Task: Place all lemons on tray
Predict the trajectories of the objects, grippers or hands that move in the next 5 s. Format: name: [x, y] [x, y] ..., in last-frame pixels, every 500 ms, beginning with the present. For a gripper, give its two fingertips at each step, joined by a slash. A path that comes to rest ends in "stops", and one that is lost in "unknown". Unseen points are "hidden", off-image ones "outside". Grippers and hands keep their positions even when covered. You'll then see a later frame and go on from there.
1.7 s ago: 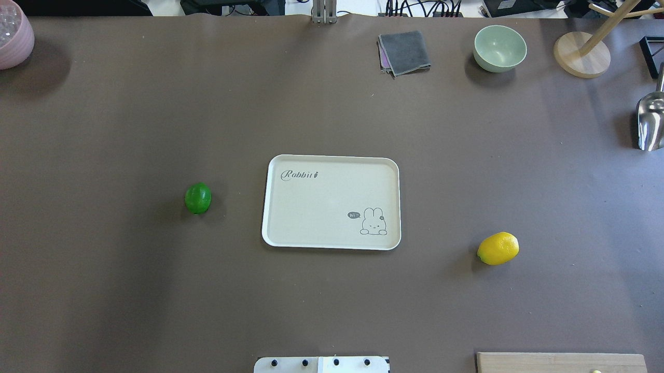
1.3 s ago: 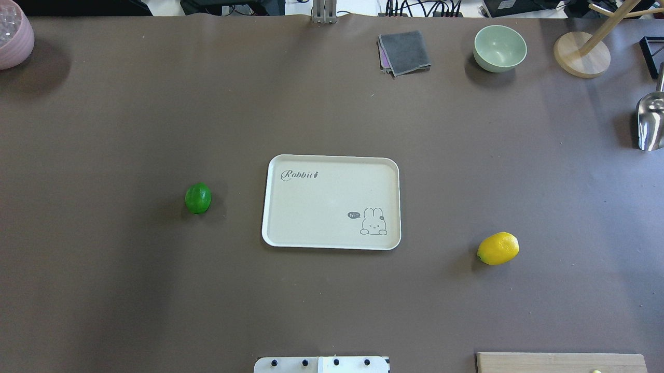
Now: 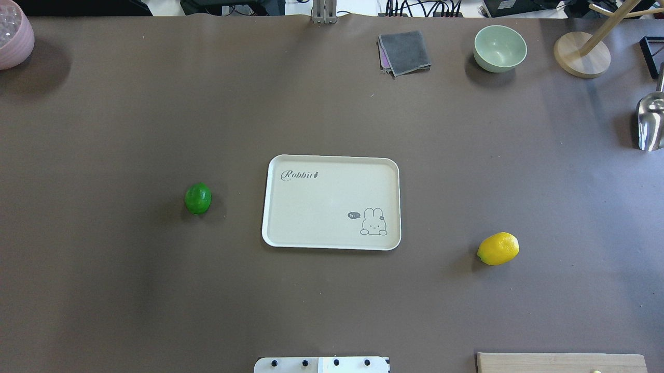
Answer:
green lime: [198, 198] [198, 198] [198, 198] [198, 198] [208, 196] [236, 190] [269, 185] [288, 186] [279, 186] stops
robot's left gripper: outside [78, 146]/[108, 153] [155, 181]/[188, 184] [184, 190]/[217, 193] [199, 200]/[221, 203] [221, 196]/[239, 198] [266, 186]/[285, 186] [281, 182]/[306, 183] [256, 156]/[292, 158] [219, 124]/[253, 130] [208, 111]/[242, 119]
robot's right gripper: outside [663, 137]/outside [618, 147]/[660, 156] [613, 148]/[656, 156] [613, 148]/[656, 157] [614, 148]/[656, 157] [609, 151]/[651, 159] [585, 159]/[626, 163] [579, 173]/[620, 190] [541, 204]/[578, 229] [497, 225]/[531, 253]

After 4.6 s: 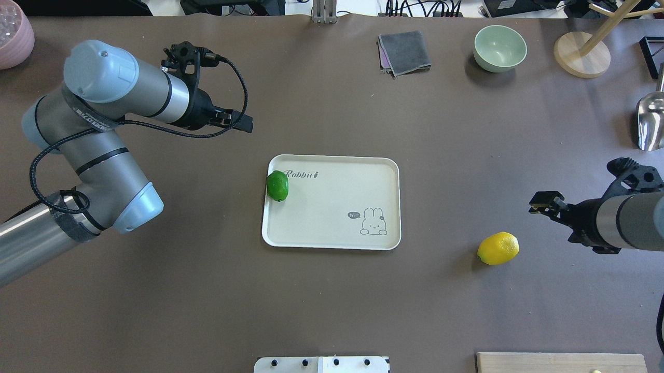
yellow lemon: [498, 249] [498, 249] [498, 249] [494, 247] [454, 230] hidden [351, 184] [359, 192] [374, 208] [381, 213] [381, 211]
robot's left gripper: [216, 121]/[250, 127] [206, 110]/[241, 117] [206, 107]/[241, 115] [206, 107]/[241, 115] [205, 109]/[239, 116] [204, 110]/[239, 118] [204, 111]/[238, 119] [165, 93]/[200, 104] [46, 30]/[83, 52] outside outside
robot's right gripper: [531, 210]/[567, 236] [492, 228]/[525, 256] [488, 239]/[518, 266] [485, 236]/[506, 256] [426, 211]/[448, 231] [378, 199]/[403, 214] [366, 172]/[404, 192] [424, 132]/[469, 146] [535, 113]/[584, 111] outside outside

